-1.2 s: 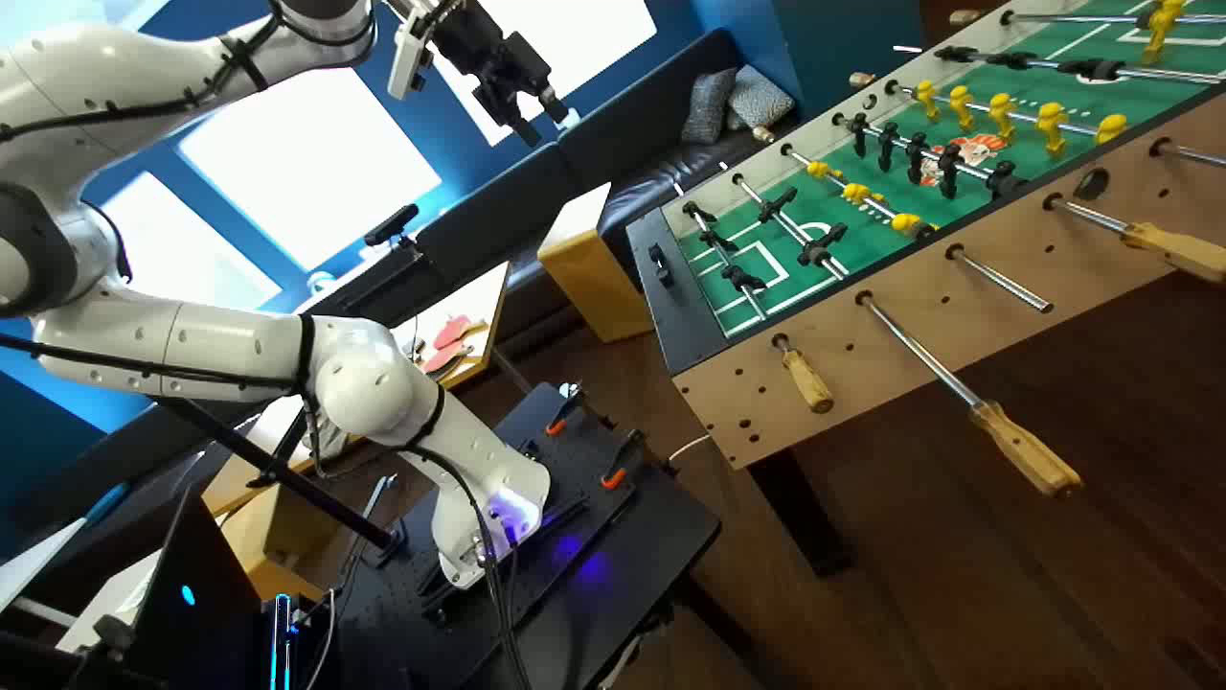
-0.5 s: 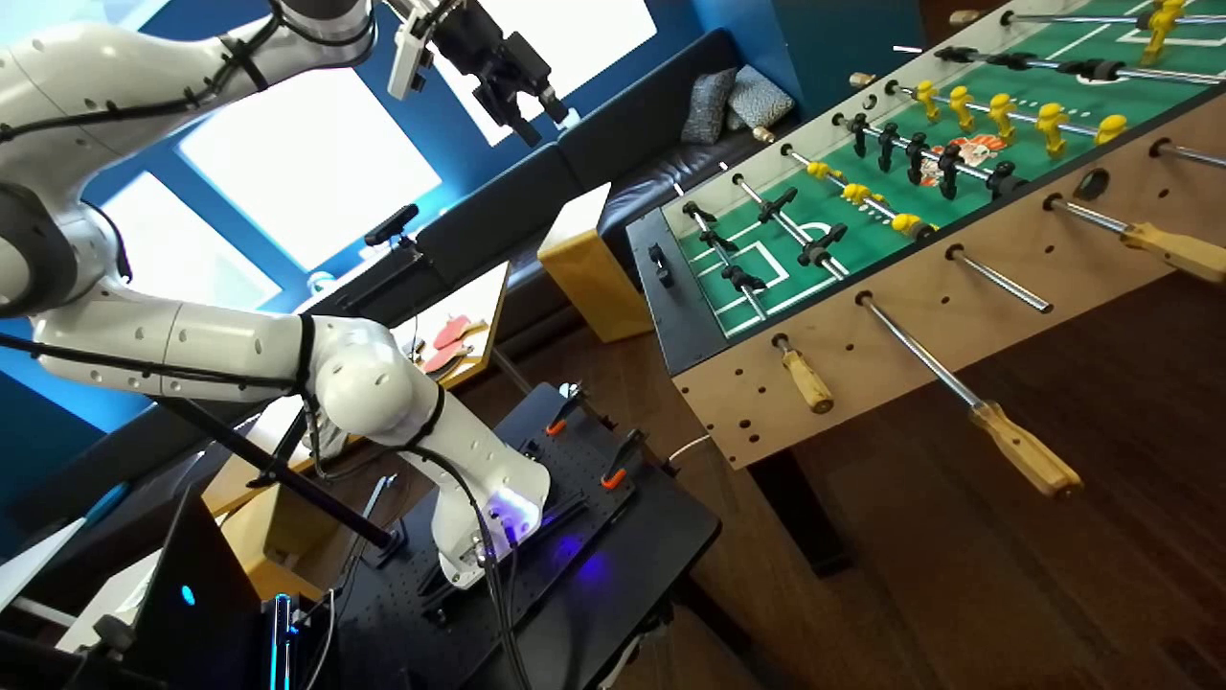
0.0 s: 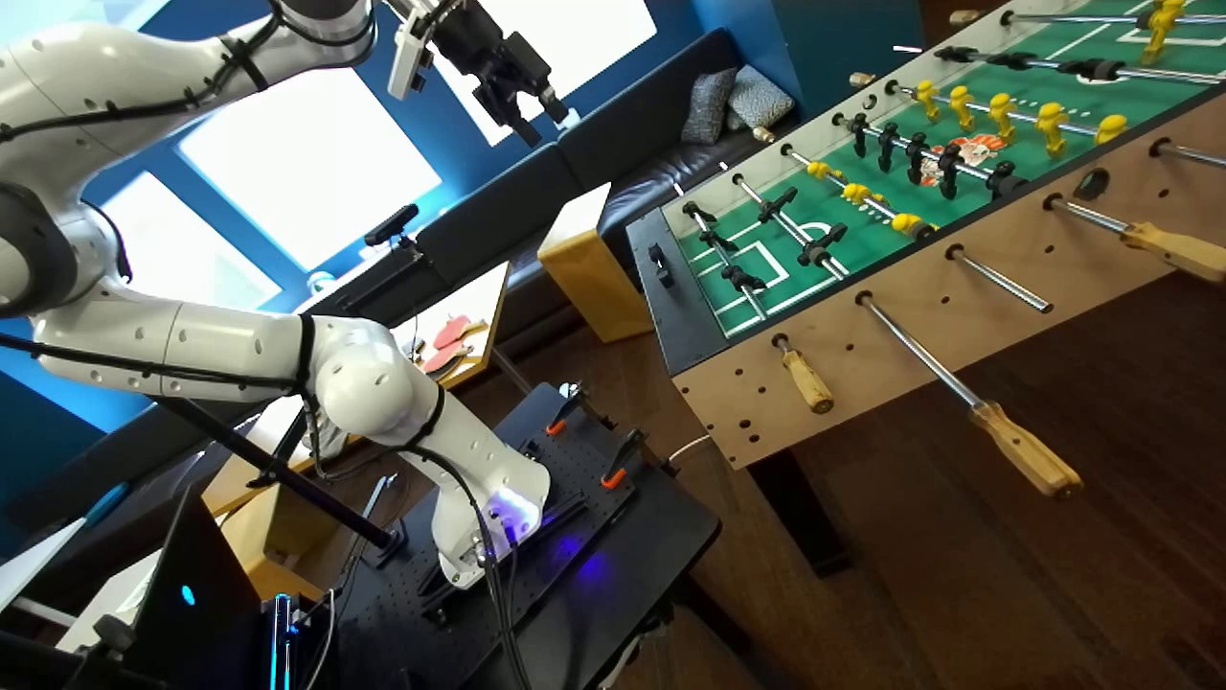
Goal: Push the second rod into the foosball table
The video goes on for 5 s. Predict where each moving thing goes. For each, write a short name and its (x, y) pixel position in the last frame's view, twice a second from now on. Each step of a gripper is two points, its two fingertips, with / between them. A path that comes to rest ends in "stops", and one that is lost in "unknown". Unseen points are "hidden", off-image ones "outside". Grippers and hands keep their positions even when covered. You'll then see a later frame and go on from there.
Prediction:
gripper: (564, 120)/(538, 142) (581, 131)/(556, 148) (656, 172)/(637, 165) (748, 196)/(743, 173) (757, 202)/(755, 177) (798, 261)/(813, 211) (899, 357)/(941, 295) (954, 422)/(1028, 374) (961, 431)/(1039, 387) (959, 467)/(1035, 428) (1000, 488)/(1059, 463)

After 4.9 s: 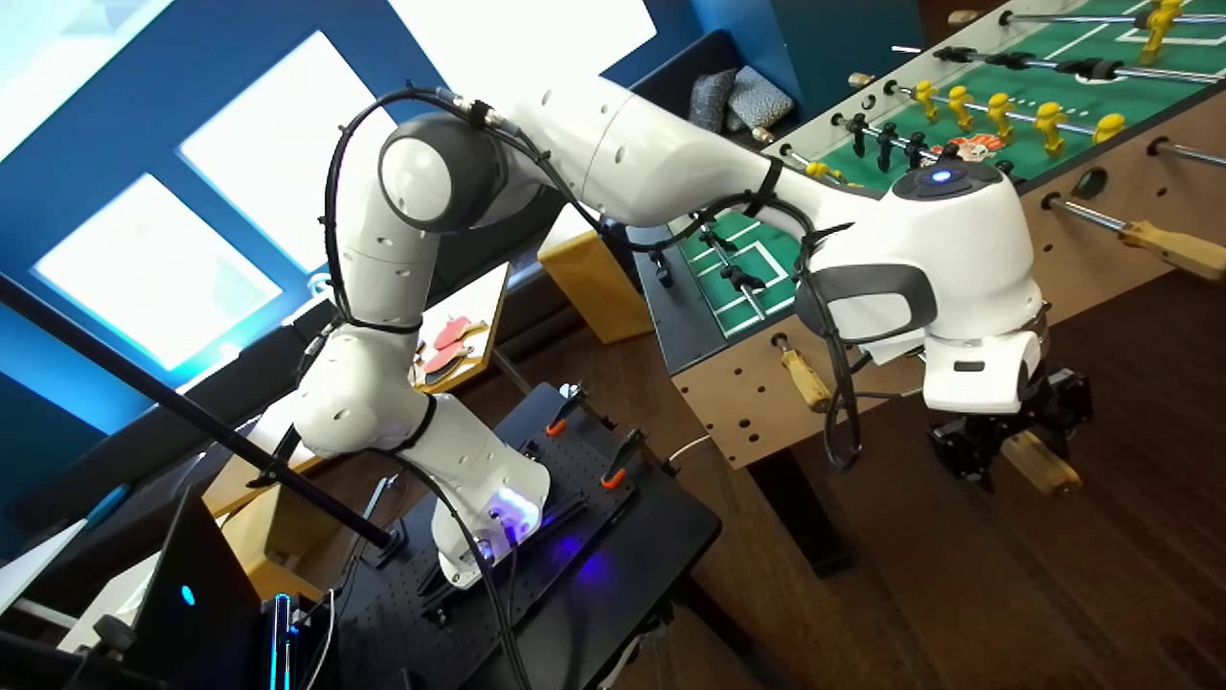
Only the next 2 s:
foosball rod with wooden handle and black players: (900, 328) (900, 328) (887, 315) (851, 283) (814, 252)
gripper: (985, 488)/(1055, 457) (1026, 483)/(1062, 467) (1013, 468)/(1047, 453) (962, 417)/(992, 403) (901, 356)/(925, 343)

